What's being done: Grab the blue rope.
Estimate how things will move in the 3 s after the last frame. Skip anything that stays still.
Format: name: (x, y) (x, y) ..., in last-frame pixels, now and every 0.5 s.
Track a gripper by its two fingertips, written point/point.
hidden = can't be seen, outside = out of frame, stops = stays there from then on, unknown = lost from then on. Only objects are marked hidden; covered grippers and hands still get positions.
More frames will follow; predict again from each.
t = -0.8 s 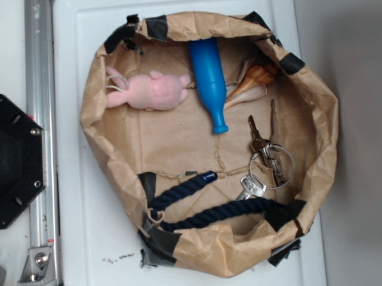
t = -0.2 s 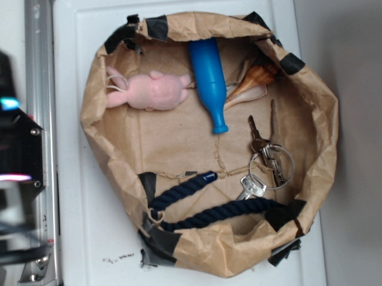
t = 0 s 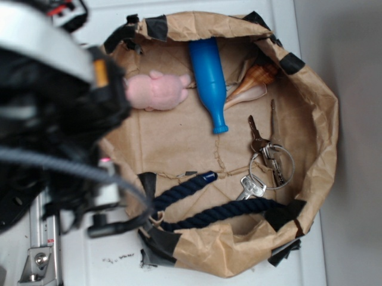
dark blue rope: (204, 206) (204, 206) (204, 209) (209, 210) (210, 206) (205, 200) (192, 194)
pink plush bunny: (150, 91) (150, 91) (152, 91) (157, 99) (157, 101) stops
black robot gripper: (98, 113)/(87, 164) (204, 118)/(194, 165) (222, 165)/(213, 207) (227, 195)/(222, 220) (224, 194)/(221, 210) (212, 187)/(209, 200) (191, 181)/(189, 194)

